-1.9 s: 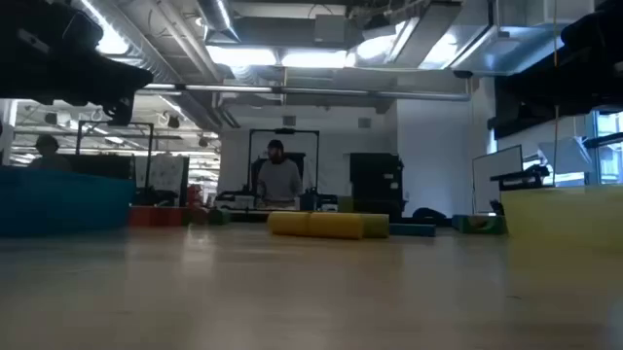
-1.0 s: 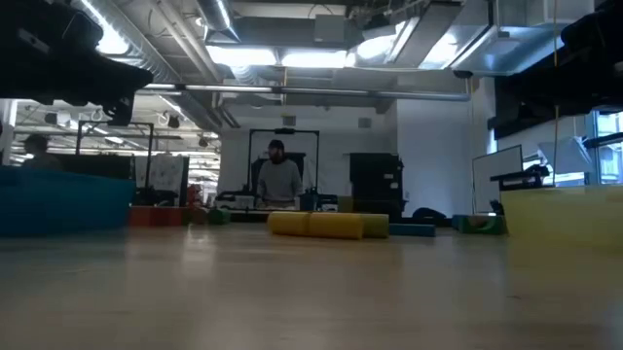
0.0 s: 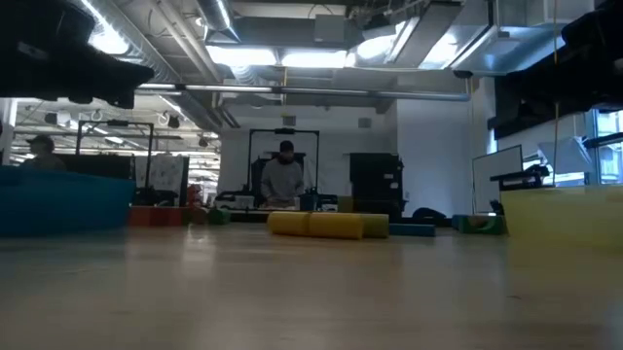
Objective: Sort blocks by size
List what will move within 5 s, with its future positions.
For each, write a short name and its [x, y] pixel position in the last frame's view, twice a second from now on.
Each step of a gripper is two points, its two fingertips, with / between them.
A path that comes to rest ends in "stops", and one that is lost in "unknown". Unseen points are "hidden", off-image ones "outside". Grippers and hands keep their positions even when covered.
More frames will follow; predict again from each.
flat blue block: [411, 229] [411, 229] [411, 229] [411, 229] [411, 229] [411, 229] [411, 229] [413, 220] [415, 208] [420, 187] [480, 162]
robot's left gripper: [152, 75]/[152, 75] [156, 74]/[156, 74] [169, 86]/[169, 86] [171, 94]/[171, 94] [176, 93]/[176, 93] [177, 89]/[177, 89] [181, 86]/[181, 86] [191, 110]/[191, 110] [192, 108]/[192, 108] [192, 104]/[192, 104] [193, 101]/[193, 101]
robot's right gripper: [507, 81]/[502, 84] [491, 83]/[488, 87] [482, 85]/[481, 89] [457, 87]/[457, 90] [418, 102]/[418, 103] [380, 143]/[384, 145] [406, 227]/[409, 223] [409, 238]/[411, 235] [410, 235]/[412, 233] [417, 190]/[420, 189] [479, 158]/[483, 159]

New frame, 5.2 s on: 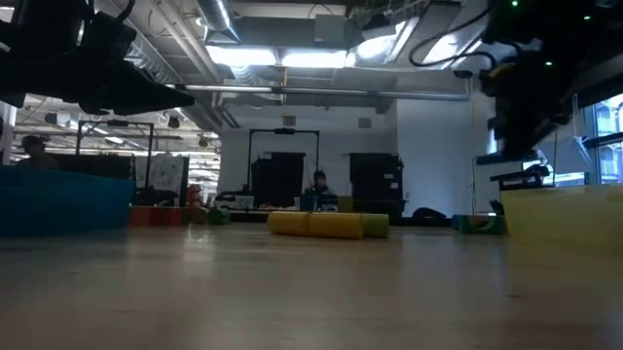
robot's left gripper: [193, 102]/[193, 102] [194, 101]/[194, 101] [193, 102]/[193, 102] [193, 102]/[193, 102] [193, 102]/[193, 102] [194, 97]/[194, 97] [208, 132]/[208, 132] [184, 181]/[184, 181] [160, 205]/[159, 210] [163, 218]/[159, 224] [162, 219]/[161, 220]
robot's right gripper: [509, 162]/[515, 163] [560, 194]/[570, 193] [547, 187]/[558, 187] [449, 140]/[464, 147] [431, 180]/[449, 179] [402, 190]/[419, 191] [357, 123]/[372, 128] [336, 58]/[348, 65] [333, 65]/[344, 71] [333, 71]/[344, 77] [333, 71]/[344, 77]

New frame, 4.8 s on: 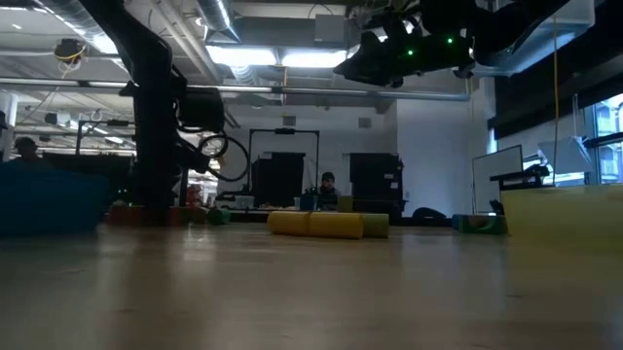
red block: [164, 216] [176, 190] [134, 134] hidden hidden hidden hidden hidden hidden hidden hidden
robot's left gripper: [161, 220]/[159, 223] [180, 192]/[179, 193] [138, 143]/[136, 143] [58, 155]/[54, 154] [62, 167]/[57, 166] [91, 150]/[83, 147] [164, 138]/[161, 139] [227, 120]/[228, 119] [236, 138]/[236, 138] [229, 161]/[228, 165] [225, 167]/[222, 173]
robot's right gripper: [333, 71]/[344, 78] [333, 72]/[344, 78] [333, 73]/[344, 79] [333, 73]/[344, 79] [333, 72]/[344, 78] [333, 73]/[344, 78] [333, 76]/[344, 82] [336, 96]/[346, 100] [343, 124]/[352, 135] [337, 112]/[349, 127] [327, 149]/[343, 154]

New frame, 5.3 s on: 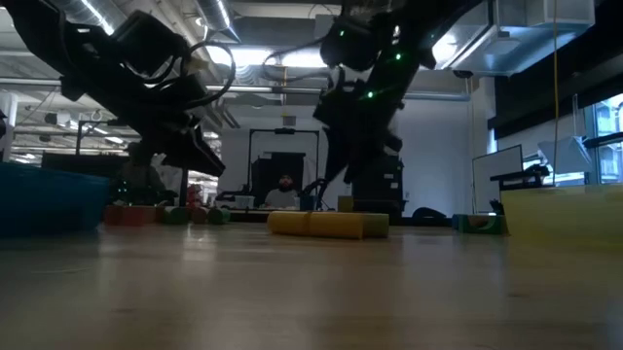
red cylinder: hidden hidden hidden [349, 193] [375, 162] hidden hidden hidden hidden hidden hidden
robot's right gripper: [329, 183]/[347, 185] [326, 218]/[345, 217] [333, 229]/[343, 227] [337, 218]/[346, 216] [373, 160]/[381, 162] [464, 134]/[472, 139] outside outside outside outside [457, 150]/[459, 155]

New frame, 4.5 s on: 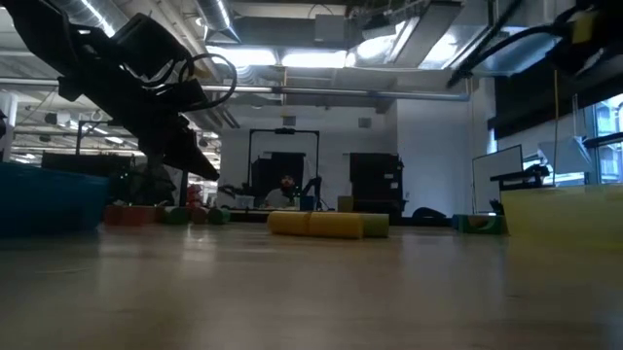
olive yellow block: [365, 226] [365, 226] [365, 226] [365, 226] [399, 189] [432, 153] hidden hidden hidden hidden hidden
robot's left gripper: [217, 177]/[217, 179] [214, 179]/[214, 181] [214, 179]/[212, 180] [212, 180]/[209, 182] stops
robot's right gripper: outside [457, 150]/[459, 155] [379, 181]/[381, 177] [364, 233]/[366, 225] [366, 235]/[367, 231] [408, 175]/[408, 176] [590, 94]/[590, 110] outside outside outside [522, 150]/[535, 166]

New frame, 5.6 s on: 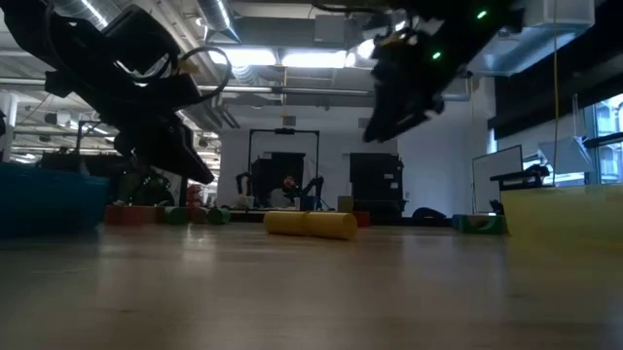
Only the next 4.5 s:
yellow cylinder: [330, 226] [330, 226] [330, 226] [331, 226] [332, 226] [328, 226] [319, 226] [302, 228] [282, 229] [270, 230]
green arch block: hidden hidden hidden hidden hidden hidden hidden [300, 177] [281, 157] [264, 135]
robot's left gripper: [212, 180]/[209, 182] [213, 179]/[211, 180] [215, 177]/[213, 178] [215, 177]/[213, 178] [215, 177]/[212, 179] [214, 178]/[212, 179] [214, 178]/[212, 180] [215, 177]/[213, 178] [218, 166]/[216, 167] [227, 140]/[226, 136]
robot's right gripper: [363, 143]/[377, 143] [338, 211]/[350, 205] [332, 210]/[344, 204] [323, 203]/[337, 201] [327, 222]/[341, 217] [328, 229]/[338, 220] [329, 227]/[335, 222] [319, 189]/[325, 186] [296, 161]/[302, 161] [278, 140]/[283, 140]

